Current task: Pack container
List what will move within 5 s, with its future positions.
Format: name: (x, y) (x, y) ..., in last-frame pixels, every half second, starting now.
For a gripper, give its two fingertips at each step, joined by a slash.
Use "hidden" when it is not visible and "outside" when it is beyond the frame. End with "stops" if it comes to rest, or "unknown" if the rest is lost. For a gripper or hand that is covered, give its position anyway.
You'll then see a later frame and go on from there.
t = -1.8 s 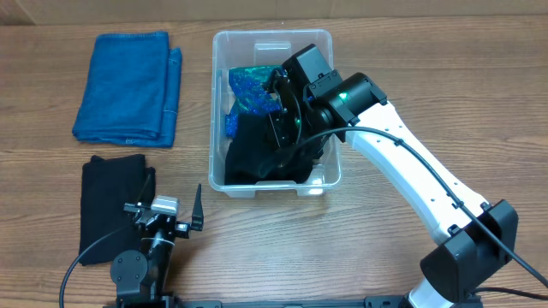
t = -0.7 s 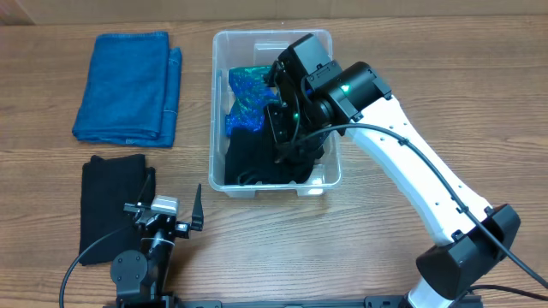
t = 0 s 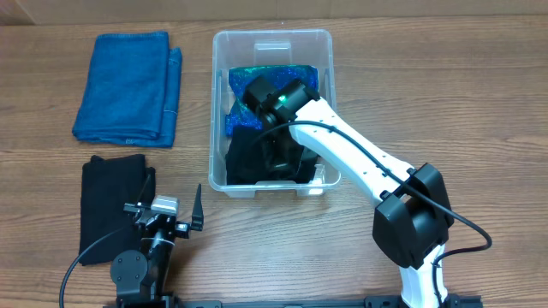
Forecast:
robot's right gripper: (295, 168)/(295, 168) (300, 170)/(300, 170) (282, 148)/(284, 147) (281, 178)/(281, 178) (293, 146)/(297, 145) (321, 150)/(325, 150) (302, 180)/(306, 180) (291, 148)/(297, 147) (316, 156)/(324, 156) (306, 119)/(340, 120) (438, 98)/(477, 126)

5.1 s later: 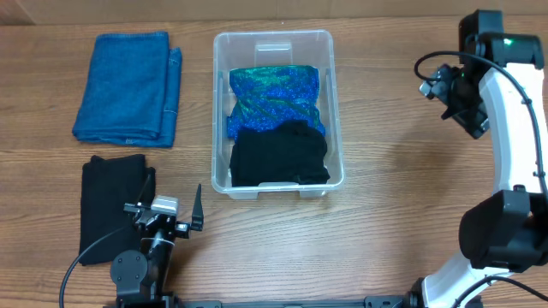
flat folded black cloth: (116, 209) (116, 209) (116, 209) (116, 209) (116, 209) (116, 209) (116, 209) (116, 209) (140, 201) (146, 199) (146, 204)
robot's left gripper: (150, 177)/(198, 185) (147, 177)/(195, 184) (142, 171)/(194, 180) (144, 160)/(191, 165) (89, 200)/(129, 176) (54, 209)/(88, 178) (64, 211)/(103, 190) (88, 211)/(121, 192) (127, 178)/(157, 167) (111, 194)/(145, 180) (111, 209)/(144, 189)

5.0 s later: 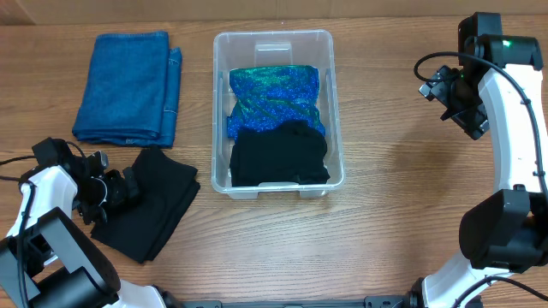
flat folded black cloth: (146, 204) (159, 200) (166, 198) (168, 199) (174, 200) (179, 200) (180, 198) (128, 141) (136, 79) (179, 63) (223, 63)
robot's left gripper: (111, 209)/(144, 189) (138, 182)/(157, 157) (117, 185)/(150, 176) (134, 188)/(162, 181) (160, 195)/(184, 188) (161, 191)/(181, 186) (167, 187)/(168, 187) (116, 131)/(117, 131) (115, 70)/(115, 69) (160, 39)/(161, 39) (252, 36)/(254, 35)

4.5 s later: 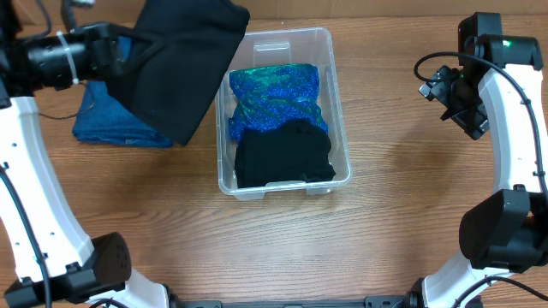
flat folded black cloth: (179, 63) (223, 63) (266, 62) (302, 63) (305, 71) (291, 80) (278, 103) (281, 109) (283, 109) (276, 110) (276, 110)
robot's left gripper: (160, 39)/(161, 39) (252, 36)/(254, 35) (289, 59)/(290, 58) (305, 45)/(307, 44) (309, 50)/(311, 49) (296, 65)/(298, 65) (278, 90)/(280, 91) (288, 94)/(289, 95) (287, 93)/(289, 95) (268, 82)/(280, 90) (266, 50)/(277, 57)

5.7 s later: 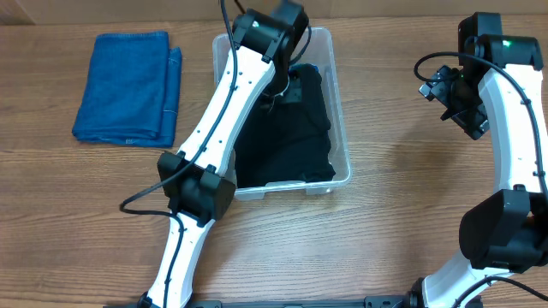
flat folded black cloth: (276, 110) (277, 104) (277, 99) stops
robot's left gripper: (284, 109)/(284, 109) (259, 89)/(261, 89) (264, 96)/(266, 96) (296, 71)/(298, 71) (297, 93)/(299, 93) (269, 99)/(270, 99) (257, 123)/(259, 123) (239, 94)/(239, 94) (251, 81)/(251, 81) (286, 119)/(287, 119) (287, 61)/(287, 61)

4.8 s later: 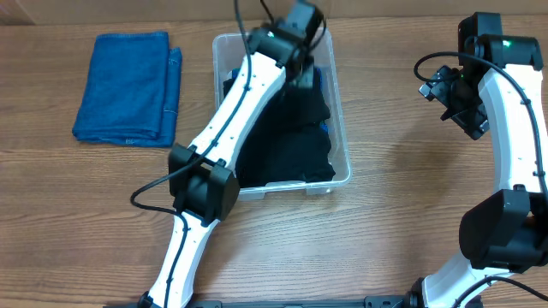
robot's left gripper: (291, 81)/(291, 81) (287, 77)/(287, 77) (274, 62)/(290, 62) (209, 105)/(256, 96) (218, 147)/(258, 137) (218, 140)/(234, 137) (220, 137)/(224, 137) (221, 129)/(222, 129) (210, 121)/(230, 119) (91, 77)/(137, 59) (99, 93)/(100, 92)

